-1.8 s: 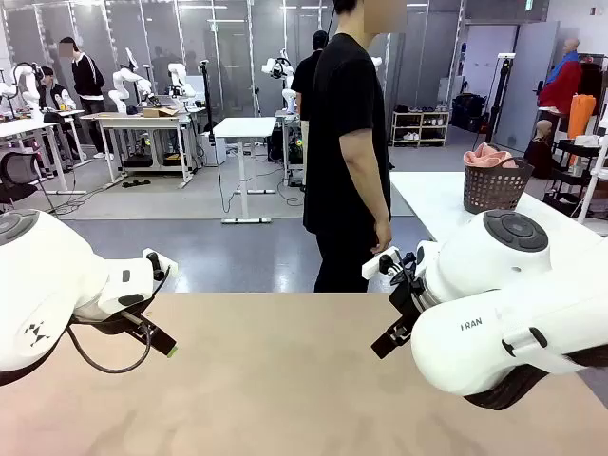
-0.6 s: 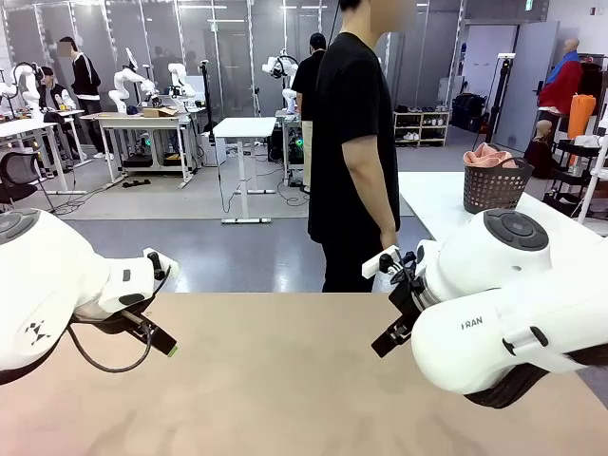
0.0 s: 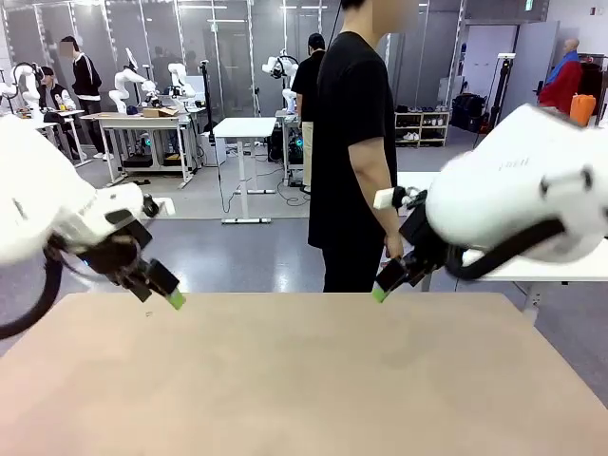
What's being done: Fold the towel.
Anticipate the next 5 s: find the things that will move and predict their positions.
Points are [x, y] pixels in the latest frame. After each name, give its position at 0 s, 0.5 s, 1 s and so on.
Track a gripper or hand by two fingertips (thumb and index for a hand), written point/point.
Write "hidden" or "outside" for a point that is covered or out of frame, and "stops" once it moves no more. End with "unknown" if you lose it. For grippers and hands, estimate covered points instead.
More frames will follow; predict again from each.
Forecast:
black perforated basket: hidden [496, 186] [496, 186] [496, 186] [496, 186] [496, 186] [494, 185] [502, 187] [463, 219] [428, 289] [439, 300]
pink towel: hidden [490, 171] [490, 171] [490, 171] [490, 171] [490, 171] [487, 171] [492, 178] [454, 203] [426, 266] [435, 280]
hand on the left: [400, 257]/[389, 267] [394, 258]/[380, 267] [390, 252]/[377, 259] [390, 245]/[376, 253] [386, 238]/[372, 246] [373, 232]/[358, 239] [356, 245]/[344, 251] [317, 268]/[311, 273] [311, 265]/[305, 272] [310, 266]/[304, 273] [340, 241]/[333, 253]
hand on the right: outside outside outside outside outside [440, 152]/[444, 170] [461, 155]/[462, 176] [467, 161]/[465, 181] [439, 173]/[440, 189] [445, 225]/[454, 241] [444, 239]/[453, 256]
robot's left gripper: [180, 303]/[150, 297] [122, 232]/[107, 258] outside outside outside stops
robot's right gripper: [409, 286]/[378, 297] [456, 264]/[438, 241] [552, 247]/[552, 203] outside outside stops

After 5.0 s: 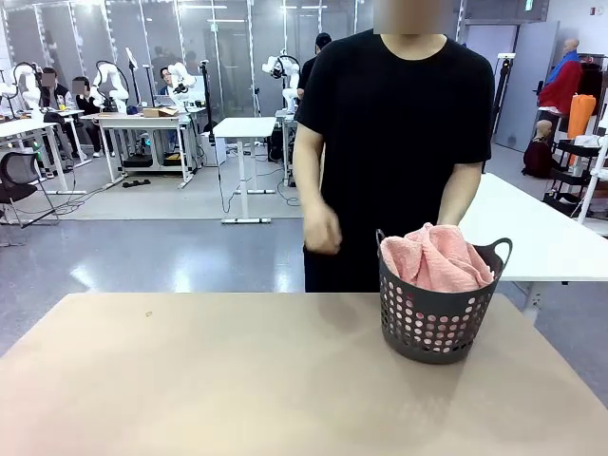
black perforated basket: [439, 300] [438, 299] [435, 297] [449, 296] [465, 300] stops
pink towel: [435, 280] [435, 288] [436, 284] [419, 134] [295, 247] [280, 341] [293, 334] [295, 329] [293, 320] [304, 293] [312, 290]
hand on the left: [340, 241]/[333, 253] [432, 273]/[445, 290] [441, 263]/[443, 282] [364, 118]/[361, 136] [285, 197]/[276, 219] [299, 300]/[291, 313] [314, 292]/[308, 302] [308, 283]/[308, 293] [292, 265]/[300, 274] [294, 222]/[300, 234] [296, 241]/[291, 255]
hand on the right: [444, 239]/[453, 256] [441, 242]/[451, 259] [432, 240]/[443, 256] [443, 242]/[451, 266] [458, 245]/[462, 268] [453, 239]/[472, 240] [372, 258]/[376, 268] [330, 292]/[331, 302] [313, 303]/[316, 310] [307, 211]/[303, 217] [352, 214]/[348, 223]

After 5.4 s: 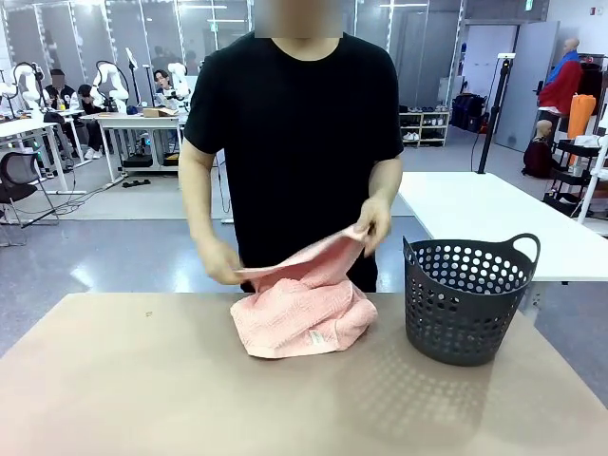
pink towel: [305, 302] [283, 293] [275, 282] [277, 286] [278, 283] [281, 281] [282, 280] [282, 279] [281, 277] stops
hand on the left: [241, 270]/[239, 278] [171, 234]/[176, 246] [153, 196]/[151, 211] [155, 206]/[151, 223] [156, 201]/[153, 219] [158, 199]/[156, 218] [160, 198]/[158, 217] [157, 195]/[155, 214] [156, 192]/[154, 210] [158, 187]/[156, 204] [160, 184]/[158, 201]
hand on the right: [358, 228]/[366, 241] [365, 238]/[361, 250] [386, 211]/[374, 229] [391, 215]/[379, 232] [398, 206]/[387, 224] [404, 202]/[395, 219] [408, 200]/[399, 218] [406, 196]/[398, 213] [405, 192]/[397, 208] [407, 190]/[398, 206] [406, 187]/[398, 203]
robot's left gripper: outside outside outside outside outside outside outside outside [3, 163]/[38, 131] [113, 176]/[132, 136] [158, 180]/[172, 144]
robot's right gripper: outside outside outside outside [606, 198]/outside [562, 135]/[585, 131] [508, 123]/[532, 143] [512, 121]/[536, 141] [468, 123]/[491, 150] [413, 124]/[431, 160] [390, 132]/[405, 170]

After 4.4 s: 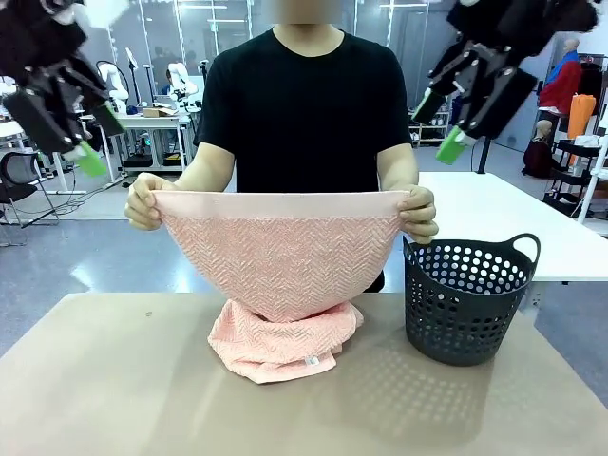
hand on the left: [158, 187]/[156, 204] [159, 185]/[158, 202] [161, 182]/[160, 199] [162, 180]/[161, 197] [161, 179]/[161, 196] [161, 179]/[159, 195] [161, 179]/[158, 195] [162, 178]/[159, 193] [163, 178]/[160, 192] [219, 299]/[208, 317] [265, 295]/[258, 312]
hand on the right: [407, 190]/[398, 206] [406, 188]/[398, 204] [406, 185]/[398, 201] [405, 183]/[398, 199] [404, 181]/[396, 197] [404, 182]/[395, 198] [405, 184]/[395, 199] [404, 185]/[397, 201] [404, 185]/[399, 202] [375, 262]/[374, 278] [359, 290]/[362, 306]
robot's left gripper: [102, 173]/[122, 135] [148, 181]/[163, 144] [184, 190]/[197, 156] [193, 213]/[205, 182] [194, 229]/[205, 200] [200, 227]/[204, 217] [202, 225]/[204, 219] stops
robot's right gripper: [419, 125]/[438, 160] [397, 130]/[412, 168] [376, 152]/[384, 188] [367, 182]/[374, 216] [357, 201]/[362, 234] [353, 219]/[354, 231] [352, 225]/[352, 229] stops

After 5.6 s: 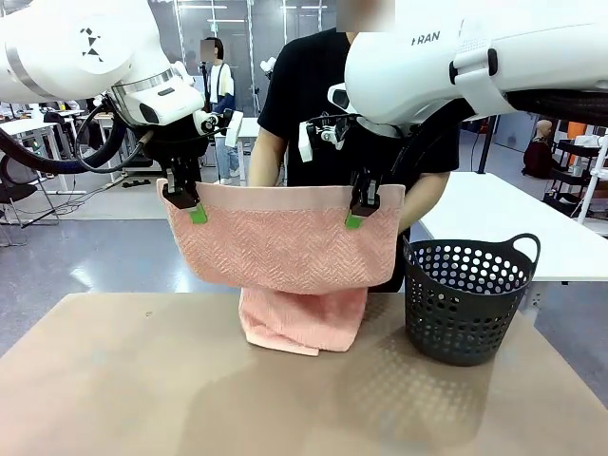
pink towel: [289, 258] [269, 294] [272, 294] [275, 292] [276, 290] [277, 284] [278, 272] [279, 264] [279, 265] [278, 271] [279, 271]
hand on the left: [275, 245]/[273, 260] [221, 232]/[219, 247] [212, 214]/[212, 229] [212, 193]/[211, 206] [225, 173]/[219, 184] [226, 165]/[220, 176] [212, 162]/[205, 173] [190, 158]/[182, 170] [165, 164]/[146, 178] [160, 180]/[137, 190] [164, 181]/[161, 189]
hand on the right: [354, 254]/[350, 268] [372, 223]/[366, 238] [359, 214]/[353, 230] [358, 201]/[351, 215] [367, 181]/[360, 193] [366, 168]/[363, 181] [370, 164]/[369, 179] [380, 161]/[377, 178] [395, 171]/[397, 186] [396, 186]/[404, 195] [393, 181]/[385, 188]

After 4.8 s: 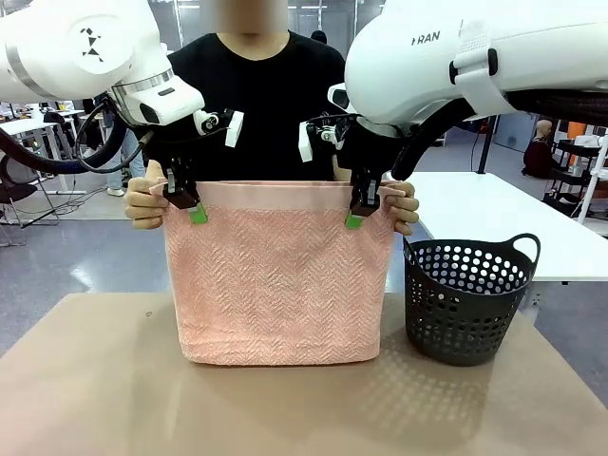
pink towel: [278, 272] [280, 271] [281, 270] [281, 265] [281, 259] stops
hand on the left: [163, 181]/[160, 189] [166, 180]/[164, 190] [168, 180]/[168, 191] [170, 171]/[168, 180] [171, 162]/[168, 169] [165, 159]/[161, 166] [164, 160]/[161, 167] [163, 159]/[160, 166] [171, 199]/[173, 210] [186, 281]/[192, 295] [194, 326]/[200, 340]
hand on the right: [393, 183]/[385, 190] [393, 179]/[384, 185] [393, 174]/[384, 180] [395, 169]/[386, 176] [396, 164]/[389, 172] [395, 159]/[389, 168] [395, 160]/[389, 169] [395, 159]/[392, 166] [394, 180]/[392, 191] [384, 270]/[383, 287] [377, 324]/[376, 343]
robot's left gripper: [203, 221]/[203, 220] [199, 227]/[205, 210] [198, 209]/[205, 188] [193, 174]/[203, 141] [201, 173]/[210, 142] [199, 192]/[209, 166] [205, 201]/[206, 198] stops
robot's right gripper: [351, 226]/[351, 227] [351, 217]/[352, 233] [352, 196]/[354, 224] [356, 148]/[357, 183] [355, 156]/[359, 187] [352, 172]/[355, 200] [352, 192]/[354, 209] [353, 199]/[354, 207] stops

